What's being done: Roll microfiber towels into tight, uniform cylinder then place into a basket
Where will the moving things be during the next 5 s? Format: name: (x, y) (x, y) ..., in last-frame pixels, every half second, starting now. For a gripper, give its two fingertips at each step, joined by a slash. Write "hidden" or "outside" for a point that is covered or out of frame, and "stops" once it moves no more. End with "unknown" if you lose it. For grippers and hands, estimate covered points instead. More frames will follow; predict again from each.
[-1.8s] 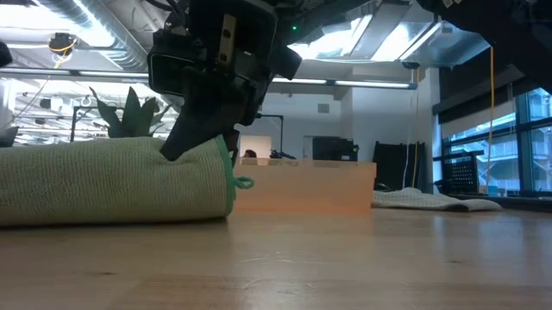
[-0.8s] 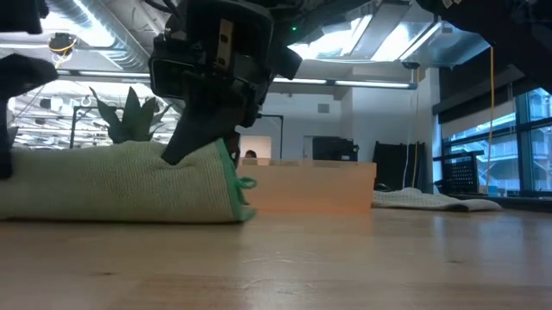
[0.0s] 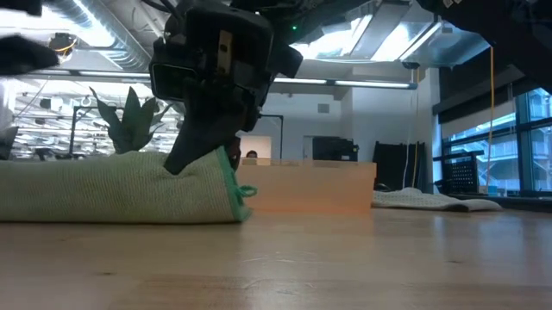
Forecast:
green microfiber towel: (110, 189) (110, 190) (110, 191) (110, 191) (109, 189) (106, 186) (107, 177) (112, 174) (119, 182) (141, 187) (148, 192)
robot's left gripper: outside (9, 161)/outside outside (6, 177)/outside outside outside outside (16, 137)/(16, 137) outside (50, 172)/(50, 172) outside
robot's right gripper: (171, 173)/(172, 175) (171, 175)/(172, 177) (172, 176)/(172, 179) (172, 176)/(172, 179) (170, 176)/(170, 179) (176, 189)/(176, 192) (180, 145)/(181, 146) (188, 151)/(189, 151) (199, 167)/(200, 167) (222, 175)/(222, 175) (263, 147)/(261, 151)

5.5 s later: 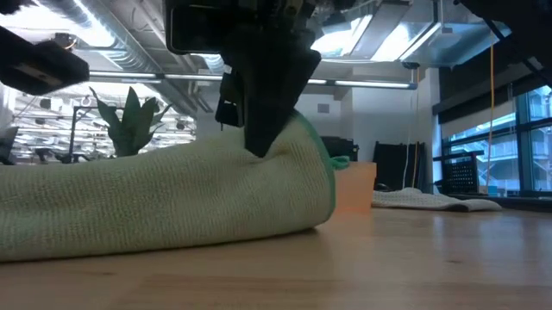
green microfiber towel: (155, 197) (147, 197) (147, 194) (148, 192) (146, 190) (138, 182) (129, 181) (121, 179) stops
robot's left gripper: outside outside outside (57, 170)/(57, 170) (60, 220)/(60, 220) (47, 225)/(47, 225) (37, 228)/(37, 228) (36, 228)/(36, 228) (36, 224)/(36, 224) (10, 164)/(10, 164) (52, 79)/(52, 79)
robot's right gripper: (258, 153)/(256, 156) (241, 159)/(240, 161) (241, 158)/(239, 160) (245, 148)/(244, 151) (241, 154)/(239, 157) (218, 146)/(218, 148) (203, 148)/(203, 151) (190, 173)/(191, 174) (190, 187)/(191, 187) stops

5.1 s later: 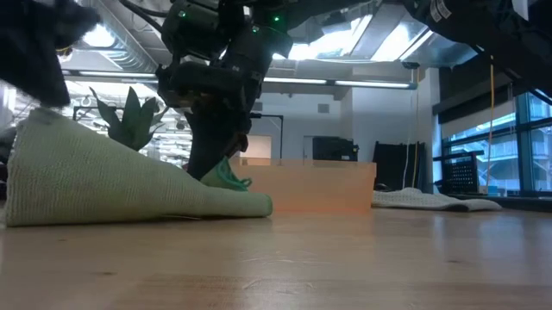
green microfiber towel: (119, 183) (128, 191) (129, 194) (128, 195) (128, 195) (135, 195) stops
robot's left gripper: (62, 109)/(62, 109) (47, 198)/(47, 198) (39, 206)/(39, 206) (34, 208)/(34, 208) (40, 206)/(40, 206) (51, 205)/(51, 205) stops
robot's right gripper: (191, 187)/(192, 188) (191, 187)/(193, 188) (179, 177)/(181, 181) (193, 125)/(192, 137) (241, 103)/(227, 112) (246, 101)/(230, 107) (243, 100)/(228, 106) (205, 85)/(194, 92) (191, 78)/(194, 92) (225, 135)/(214, 136) (237, 147)/(212, 138)

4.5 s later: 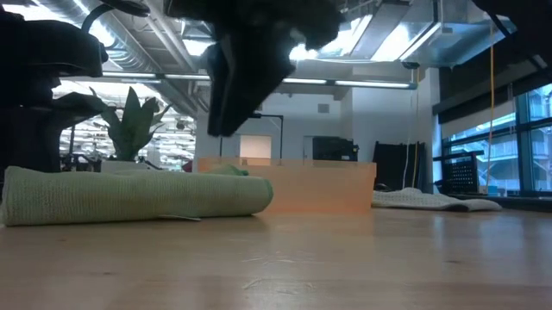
robot's right gripper: (225, 135)/(214, 136) (237, 147)/(212, 138) (216, 146)/(190, 136) (197, 168)/(170, 156) (183, 189)/(157, 168) (183, 200)/(161, 184) (183, 220)/(161, 201) (186, 219)/(167, 203) (183, 218)/(164, 202) (181, 217)/(166, 203) (179, 220)/(166, 202)

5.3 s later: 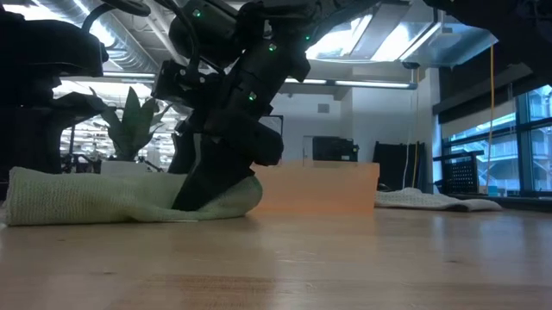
green microfiber towel: (133, 197) (133, 196) (135, 195) (139, 193) (145, 190) (160, 107) (242, 111) (281, 138) (278, 169) (276, 183) (276, 183)
translucent orange basket: (292, 186) (292, 186) (292, 186) (292, 186) (292, 186) (292, 186) (292, 186) (292, 186) (284, 185) stops
robot's left gripper: (51, 205)/(51, 205) (52, 205)/(52, 205) (55, 203)/(55, 203) (69, 163)/(69, 163) (53, 58)/(53, 58) outside outside outside outside (41, 3)/(41, 3) (43, 4)/(43, 4)
robot's right gripper: (176, 219)/(164, 201) (174, 216)/(165, 202) (171, 212)/(167, 206) (175, 213)/(174, 211) (179, 203)/(177, 201) (183, 120)/(182, 120) (259, 111)/(259, 111) (286, 143)/(286, 143) (272, 169)/(272, 168) (278, 186)/(278, 184) (277, 186)/(277, 183)

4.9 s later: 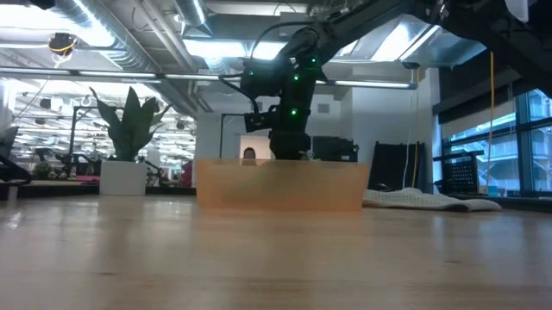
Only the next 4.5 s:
robot's left gripper: (43, 4)/(43, 4) (43, 4)/(43, 4) (43, 4)/(43, 4) (43, 4)/(43, 4) (59, 0)/(59, 0) outside stops
robot's right gripper: (277, 186)/(277, 184) (278, 187)/(278, 182) (273, 174)/(275, 169) (276, 128)/(279, 127) (330, 107)/(332, 107) (399, 135)/(408, 134) (427, 176)/(436, 176) (444, 205)/(453, 202) (442, 211)/(452, 208) (444, 210)/(445, 210)

